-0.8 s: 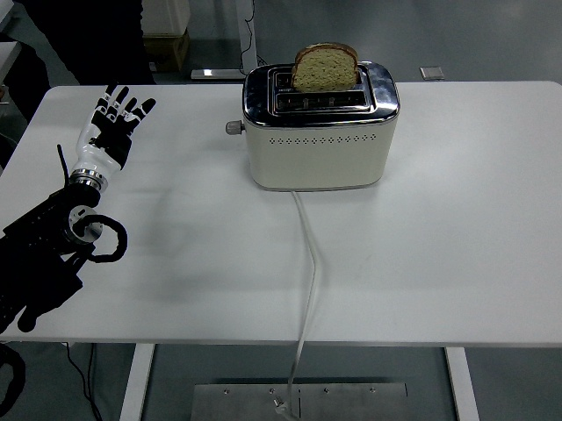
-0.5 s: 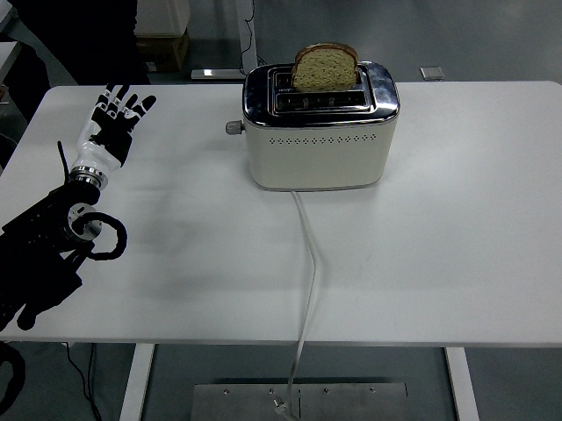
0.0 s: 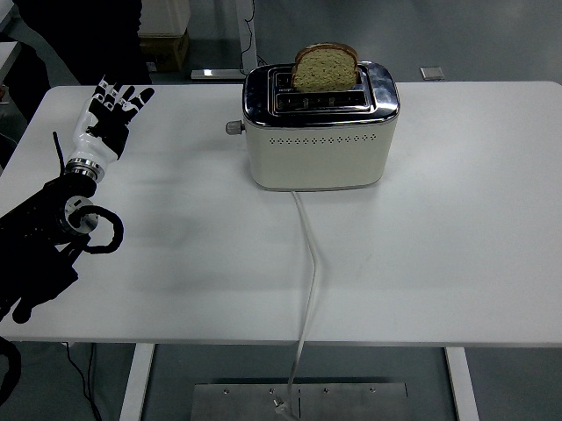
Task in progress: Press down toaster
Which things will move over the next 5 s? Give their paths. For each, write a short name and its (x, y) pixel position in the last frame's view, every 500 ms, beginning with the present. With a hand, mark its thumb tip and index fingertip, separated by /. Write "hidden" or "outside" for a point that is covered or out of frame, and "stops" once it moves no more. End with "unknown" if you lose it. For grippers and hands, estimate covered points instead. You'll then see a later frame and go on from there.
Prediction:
black and white robot hand: (153, 90)/(122, 80) (164, 94)/(129, 69) (178, 128)/(157, 79) (192, 164)/(186, 93) (192, 172)/(198, 100) (194, 188)/(209, 117) (203, 191)/(220, 119) (205, 190)/(223, 119) (211, 190)/(228, 118) (212, 193)/(231, 122) (213, 196)/(233, 126)

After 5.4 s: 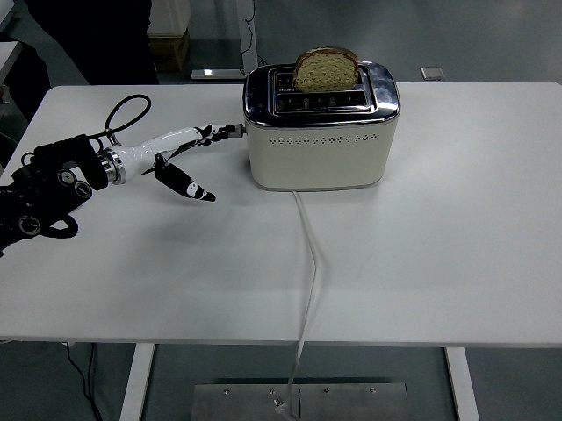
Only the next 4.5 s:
bread slice: (326, 76) (326, 80) (327, 90) (326, 94) (325, 86) (325, 72) stops
silver toaster lever: (235, 131) (236, 134) (238, 143) (239, 148) (238, 141) (234, 127) stops
black and white robot hand: (214, 198)/(234, 128) (214, 203)/(234, 132) (214, 210)/(234, 140) (216, 216)/(235, 146) (215, 223)/(233, 155) (203, 216)/(215, 150) (187, 176)/(183, 113) (177, 123)/(154, 71) (156, 91)/(122, 60) (153, 87)/(118, 61)

